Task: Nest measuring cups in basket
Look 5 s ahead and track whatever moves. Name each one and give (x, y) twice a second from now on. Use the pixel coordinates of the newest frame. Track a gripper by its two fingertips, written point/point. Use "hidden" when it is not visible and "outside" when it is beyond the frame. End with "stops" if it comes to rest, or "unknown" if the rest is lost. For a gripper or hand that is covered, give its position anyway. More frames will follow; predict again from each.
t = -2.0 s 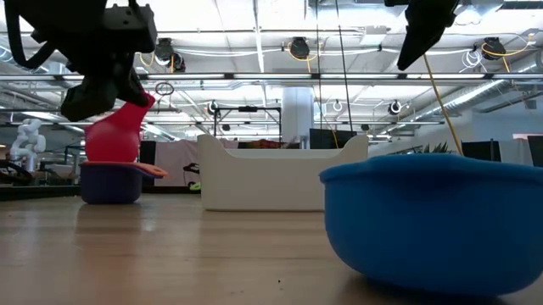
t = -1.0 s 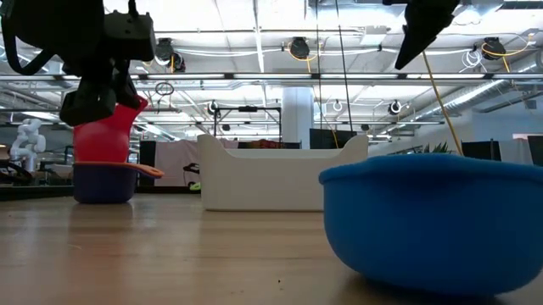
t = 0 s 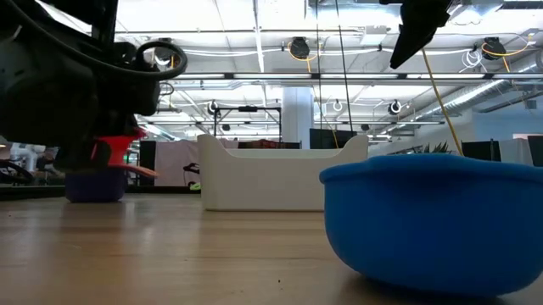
red measuring cup: (103, 152) (87, 152) (75, 150) (87, 147) (85, 151) (84, 155) (84, 159) (82, 172) stops
orange measuring cup: (101, 179) (81, 179) (73, 179) (85, 179) stops
purple measuring cup: (98, 183) (77, 183) (70, 183) (82, 183) stops
robot's left gripper: (137, 132)/(137, 136) (127, 130)/(126, 135) (128, 128)/(127, 129) (137, 122)/(137, 123) (136, 121)/(133, 134) (137, 113)/(129, 151) (147, 109)/(132, 150) (162, 98)/(152, 137) (174, 72)/(186, 105) outside outside
robot's right gripper: (393, 61)/(393, 65) (391, 60)/(391, 64) (390, 60)/(390, 64) (390, 59)/(390, 64) (390, 59)/(391, 64) (387, 59)/(387, 64) (385, 65)/(385, 67) (385, 70)/(385, 71) (385, 69)/(384, 71) (388, 81)/(387, 81) (416, 74)/(415, 79)

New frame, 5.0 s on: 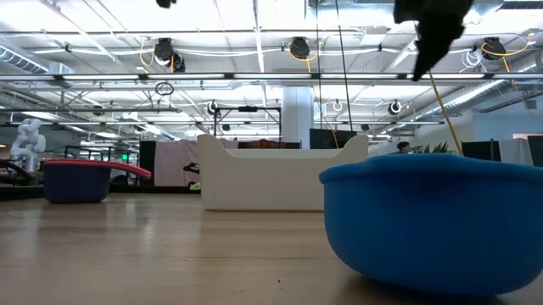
teal measuring cup: hidden hidden hidden hidden hidden hidden hidden hidden hidden (275, 13) (188, 23)
robot's right gripper: (416, 74)/(415, 79) (501, 76)/(479, 88) outside outside outside outside outside outside (483, 30)/(483, 30) (265, 22)/(265, 22) (189, 7)/(189, 7)

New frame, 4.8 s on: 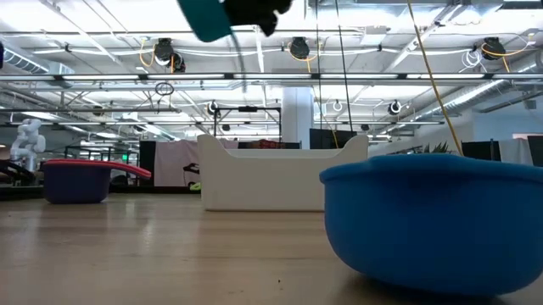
teal measuring cup: (209, 19) (158, 29) (145, 19) (152, 33) (163, 48) (182, 39) (203, 20) (223, 12) (233, 8) (242, 11) (261, 5)
robot's left gripper: outside outside outside (116, 3)/outside (117, 36)/(108, 35) (73, 92)/(69, 92) (72, 146)/(72, 146) (89, 156)/(88, 156) (64, 163)/(60, 163) (75, 162)/(63, 164) (76, 149)/(66, 151)
robot's right gripper: (217, 21)/(217, 21) (172, 31)/(172, 31) (160, 21)/(160, 21) (165, 31)/(165, 31) (182, 57)/(182, 57) (194, 51)/(194, 51) (215, 17)/(215, 17) (234, 13)/(234, 13) (238, 12)/(238, 12) (247, 21)/(247, 21) outside

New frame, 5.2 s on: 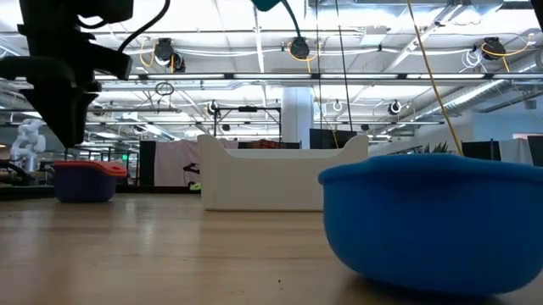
red measuring cup: (87, 175) (81, 174) (82, 166) (143, 148) (219, 140) (249, 147) (266, 159) (281, 169) stops
orange measuring cup: (87, 179) (80, 178) (81, 171) (142, 154) (219, 146) (248, 155) (266, 167) (280, 176) stops
purple measuring cup: (85, 184) (79, 182) (79, 176) (140, 160) (217, 153) (246, 161) (264, 173) (277, 183) stops
teal measuring cup: (270, 0) (285, 6) (322, 2) (332, 5) (349, 3) (357, 2) (362, 1) (361, 6) (332, 36) (304, 67) (286, 97)
robot's left gripper: (81, 146)/(73, 149) (72, 186)/(67, 193) (90, 170)/(89, 169) (139, 165)/(138, 164) (242, 134)/(244, 133) (282, 169)/(294, 160) (306, 22)/outside outside outside outside outside
robot's right gripper: outside (285, 8)/(285, 8) outside (327, 6)/(327, 6) outside outside outside (323, 10)/(323, 10) (299, 29)/(299, 29) (279, 67)/(279, 67) (284, 100)/(284, 100)

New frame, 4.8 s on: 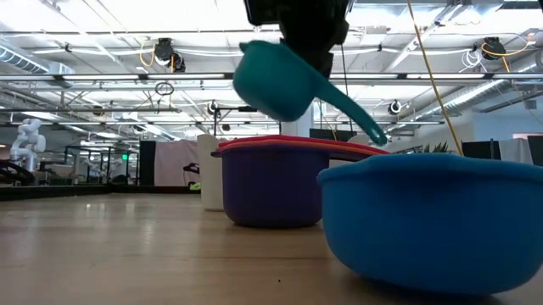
teal measuring cup: (287, 85) (286, 116) (284, 151) (284, 158) stops
robot's left gripper: outside outside outside outside outside outside (198, 20)/(202, 10) (192, 69)/(196, 67) (212, 128)/(215, 128) (209, 161)/(212, 164) (215, 161)/(208, 164)
robot's right gripper: (286, 95)/(286, 95) (286, 100)/(286, 102) (285, 95)/(286, 107) (298, 93)/(296, 105) (356, 36)/(345, 52) outside outside outside outside outside outside

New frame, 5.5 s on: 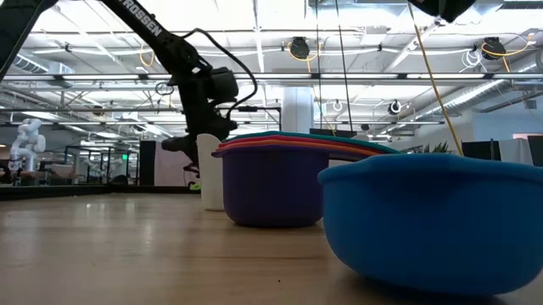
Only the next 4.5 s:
lime green measuring cup: (207, 187) (197, 188) (187, 188) (192, 172) (221, 132) (250, 91) (269, 72) (273, 86) (277, 107) (280, 148)
robot's left gripper: (220, 162)/(205, 169) (218, 184)/(201, 191) (187, 186)/(186, 186) (168, 171)/(167, 171) (178, 102)/(178, 101) (240, 37)/(240, 36) (277, 60)/(279, 59) (276, 60)/(278, 58) (271, 63)/(279, 50) (286, 61)/(296, 42)
robot's right gripper: outside/(447, 14) outside/(444, 14) outside/(434, 11) outside/(437, 14) outside/(451, 25) outside outside outside outside outside

